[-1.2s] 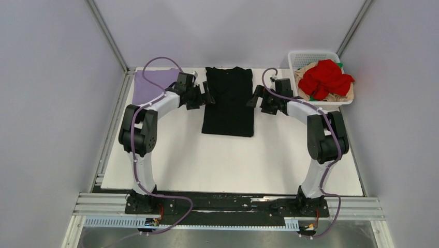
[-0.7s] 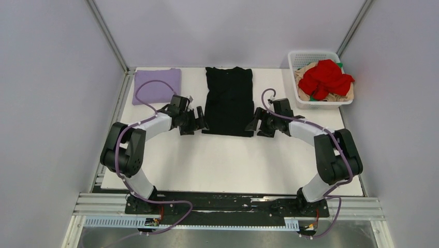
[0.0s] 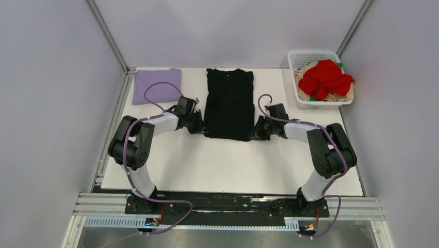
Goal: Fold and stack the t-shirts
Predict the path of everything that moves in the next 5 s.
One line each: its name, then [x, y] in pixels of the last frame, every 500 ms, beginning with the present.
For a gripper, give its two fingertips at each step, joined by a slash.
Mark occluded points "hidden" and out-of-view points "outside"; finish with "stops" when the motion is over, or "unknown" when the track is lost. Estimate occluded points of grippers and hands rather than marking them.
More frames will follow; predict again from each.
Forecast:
black t-shirt: [229, 105] [223, 124] [221, 119] [221, 115] [222, 114] [222, 114] [222, 113] [223, 118] [227, 127] stops
robot's left gripper: [208, 132]/[208, 132] [199, 144]/[199, 144] [194, 114]/[194, 114] [198, 99]/[198, 99] [195, 97]/[209, 91] [205, 96]/[219, 92] [209, 100]/[223, 96] [209, 98]/[222, 92] [204, 116]/[220, 111] [197, 127]/[213, 123] [199, 132]/[213, 126]
robot's right gripper: [248, 138]/[248, 138] [247, 152]/[247, 152] [244, 118]/[245, 119] [247, 105]/[247, 105] [244, 95]/[254, 104] [236, 98]/[248, 105] [233, 92]/[244, 99] [232, 95]/[242, 103] [234, 103]/[246, 110] [232, 121]/[244, 127] [234, 131]/[246, 138]

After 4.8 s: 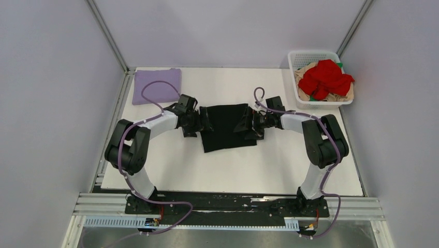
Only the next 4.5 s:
black t-shirt: [228, 127] [230, 126] [212, 110] [190, 91] [172, 82] [166, 82] [159, 82] stops
robot's left gripper: [197, 135]/[213, 130] [211, 126]/[212, 126] [200, 104]/[200, 104] [175, 77]/[175, 77] [160, 57]/[160, 57] [149, 68]/[149, 68] [139, 79]/[139, 79] [126, 79]/[143, 76] [129, 85]/[146, 76] [178, 134]/[196, 132]
robot's right gripper: [234, 131]/[245, 139] [238, 124]/[251, 130] [258, 113]/[274, 119] [269, 112]/[287, 118] [269, 114]/[288, 120] [269, 117]/[287, 123] [269, 116]/[287, 122] [268, 115]/[287, 121] [273, 113]/[291, 120] [279, 129]/[297, 137]

